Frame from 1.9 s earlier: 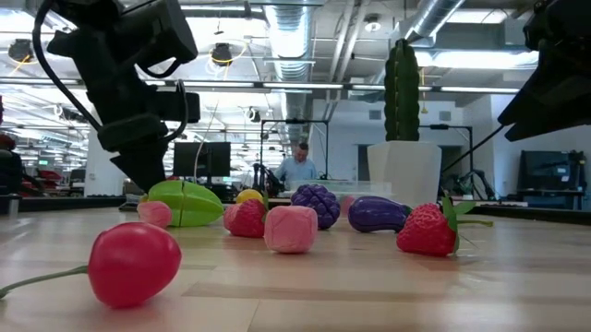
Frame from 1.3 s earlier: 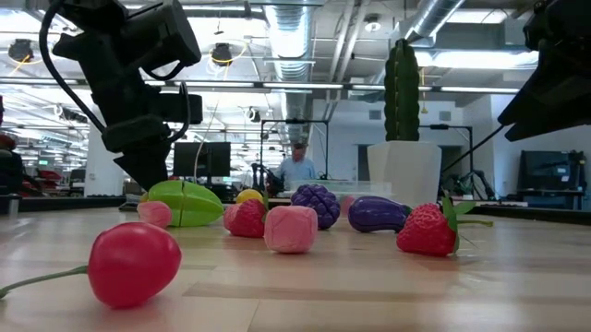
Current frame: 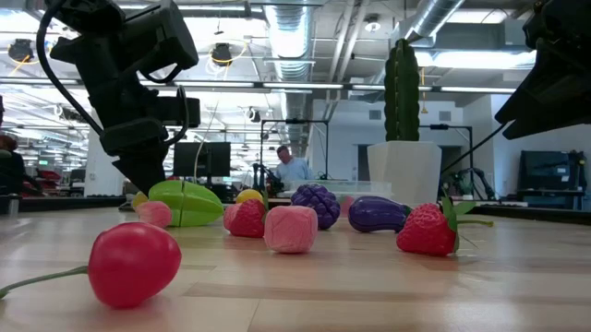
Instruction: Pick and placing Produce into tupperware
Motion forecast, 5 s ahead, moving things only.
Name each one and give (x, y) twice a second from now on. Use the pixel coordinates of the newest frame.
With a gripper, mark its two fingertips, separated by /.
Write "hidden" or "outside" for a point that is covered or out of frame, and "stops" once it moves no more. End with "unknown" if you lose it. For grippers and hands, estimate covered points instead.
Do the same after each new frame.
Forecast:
yellow lemon half: (145, 201) (146, 202) (147, 202) (148, 203) (152, 201) (172, 192) (213, 166) (257, 130) (283, 127) (308, 141) (323, 162)
robot's left gripper: (167, 205)/(167, 208) (167, 205)/(167, 208) (159, 208)/(157, 212) (159, 208)/(158, 212) (161, 207)/(160, 211) (176, 202)/(177, 204) (205, 180)/(211, 181) (262, 130)/(271, 126) (281, 134)/(291, 128) (310, 146)/(321, 139) (326, 168)/(337, 163)

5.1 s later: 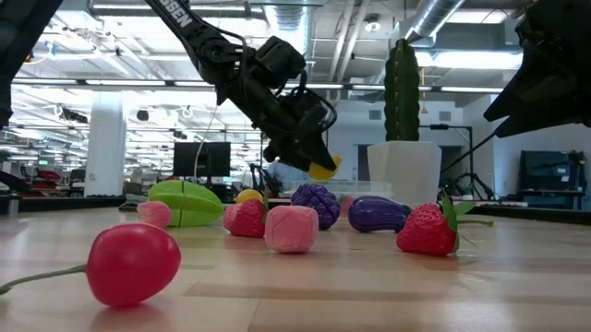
robot's left gripper: (321, 172)/(332, 168) (317, 175)/(327, 173) (317, 175)/(327, 172) (317, 174)/(328, 172) (314, 152)/(323, 150) (276, 173)/(281, 172) (248, 177)/(252, 178) (241, 180)/(254, 178) (239, 182)/(256, 179) (243, 181)/(260, 178) (245, 180)/(262, 177)

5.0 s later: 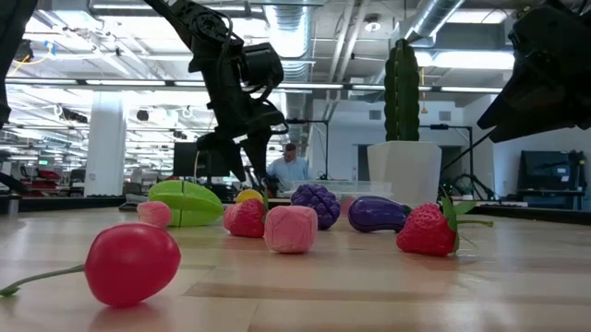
yellow lemon half: (249, 199) (249, 199) (245, 199) (250, 199) (253, 200) (260, 197) (261, 190) (258, 182) (275, 155) (293, 137) (305, 131)
robot's left gripper: (245, 180)/(262, 177) (243, 197)/(260, 194) (240, 208)/(257, 207) (242, 213)/(259, 212) (245, 213)/(258, 212) (248, 209)/(261, 207) (254, 197)/(266, 195) (245, 192)/(256, 191) (266, 157)/(278, 153) (288, 148)/(300, 140) (302, 142)/(315, 133)

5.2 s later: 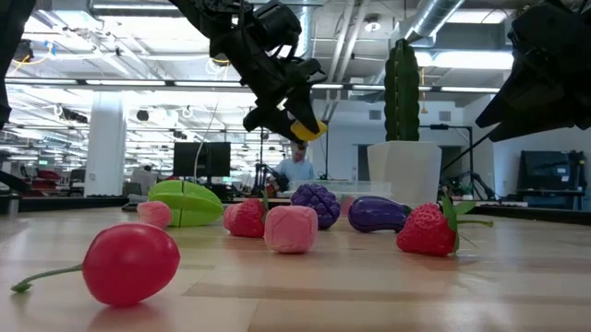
yellow lemon half: (308, 129) (319, 146) (329, 151) (329, 150) (326, 162) (325, 166) hidden hidden hidden hidden hidden
robot's left gripper: (304, 142)/(317, 133) (315, 159)/(328, 150) (323, 161)/(336, 153) (324, 158)/(335, 153) (320, 175)/(329, 172) (320, 179)/(328, 175) (320, 178)/(329, 175) (318, 179)/(331, 174) (309, 143)/(311, 131) (227, 131)/(220, 110) (227, 92)/(224, 70)
robot's right gripper: (478, 123)/(491, 137) (477, 122)/(491, 137) (478, 123)/(492, 137) (472, 127)/(487, 139) (469, 128)/(484, 139) (469, 128)/(484, 140) (469, 128)/(484, 140) (469, 128)/(484, 140) (471, 115)/(480, 132) stops

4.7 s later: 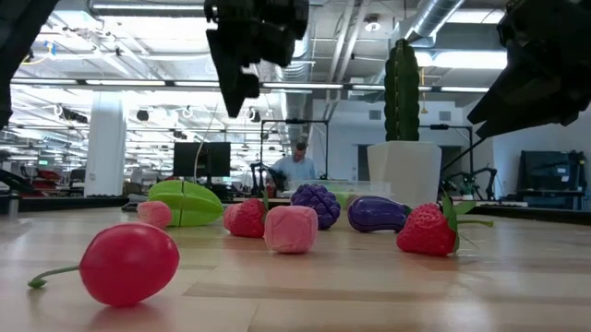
robot's left gripper: (231, 115)/(225, 91) (209, 91)/(208, 73) (182, 84)/(192, 61) (150, 123)/(161, 102) (165, 133)/(179, 116) (180, 149)/(185, 138) (182, 157)/(198, 146) (182, 188)/(194, 178) (187, 190)/(199, 185) (185, 190)/(196, 186) (185, 190)/(194, 186)
robot's right gripper: (470, 119)/(479, 134) (473, 124)/(482, 136) (477, 134)/(486, 141) (472, 131)/(482, 138) (471, 130)/(482, 138) (472, 131)/(482, 138) (474, 147)/(484, 154) (461, 123)/(466, 136) stops

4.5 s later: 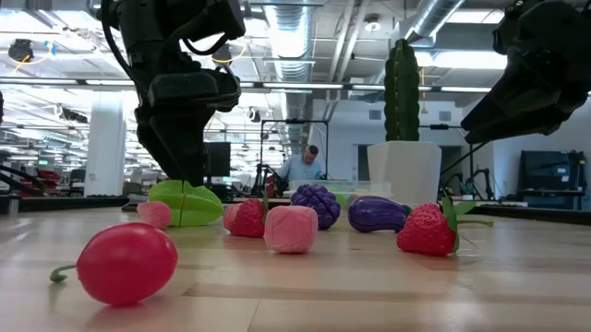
green starfruit: (185, 204) (185, 204) (185, 204) (185, 204) (185, 204) (193, 202) (228, 188) (265, 158) (293, 128) (302, 117) (306, 116)
robot's left gripper: (185, 190)/(196, 186) (185, 190)/(194, 186) (180, 200)/(187, 198) (180, 219)/(186, 221) (176, 229)/(180, 233) (184, 223)/(186, 226) (226, 200)/(231, 199) (262, 171)/(269, 167) (291, 140)/(300, 135) (299, 128)/(308, 123) (301, 128)/(311, 124)

